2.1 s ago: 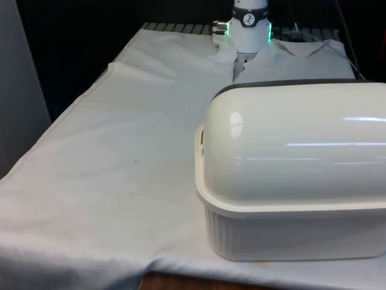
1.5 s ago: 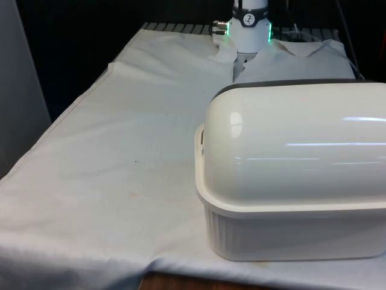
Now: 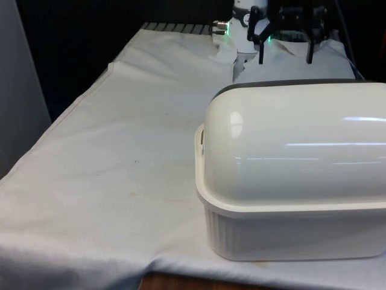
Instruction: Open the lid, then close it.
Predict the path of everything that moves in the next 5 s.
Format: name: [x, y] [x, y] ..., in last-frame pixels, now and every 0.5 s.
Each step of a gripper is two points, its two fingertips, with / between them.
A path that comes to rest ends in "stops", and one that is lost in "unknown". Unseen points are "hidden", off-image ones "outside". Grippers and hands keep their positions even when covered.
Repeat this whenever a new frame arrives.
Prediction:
black two-finger gripper: [261, 63]/[309, 63] [258, 79]/[305, 80] [257, 94]/[304, 95] [257, 105]/[300, 105] [259, 109]/[291, 109] [261, 112]/[284, 112] [266, 109]/[282, 109] [271, 106]/[281, 106] [275, 107]/[282, 107] [279, 110]/[285, 110] [281, 105]/[286, 105]

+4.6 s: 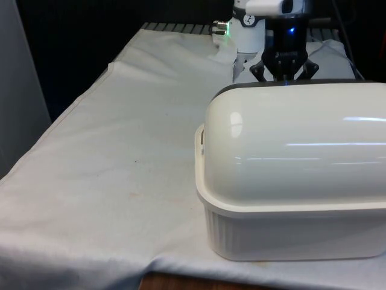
grey translucent lid with copper handle: [292, 108] [293, 106] [293, 105] [295, 105] [296, 104] [299, 106] [301, 111] stops
black two-finger gripper: [280, 111]/[285, 111] [281, 104]/[287, 104] [283, 98]/[288, 98] [287, 89]/[292, 89] [291, 79]/[295, 79] [295, 76]/[300, 76] [300, 78]/[305, 78] [306, 65]/[311, 65] [310, 40]/[316, 40] outside outside

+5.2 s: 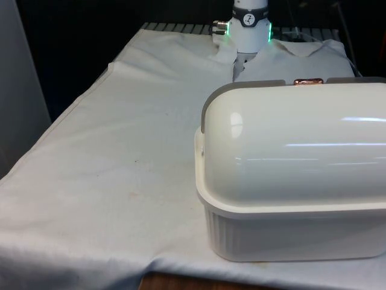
grey translucent lid with copper handle: [302, 114] [302, 114] [302, 114] [302, 114] [302, 114] [302, 114] [302, 114] [302, 114] [302, 112] [300, 109] [298, 105]
black two-finger gripper: outside outside outside [282, 42]/[350, 42] [289, 53]/[342, 52] [301, 70]/[328, 69] [310, 84]/[316, 84] [308, 84]/[313, 84] [305, 85]/[310, 85] [302, 85]/[307, 85] [299, 85]/[305, 85]

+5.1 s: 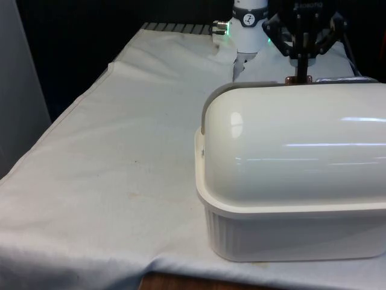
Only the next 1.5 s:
black two-finger gripper: [299, 85]/[304, 85] [297, 88]/[302, 88] [298, 95]/[303, 95] [299, 104]/[304, 104]

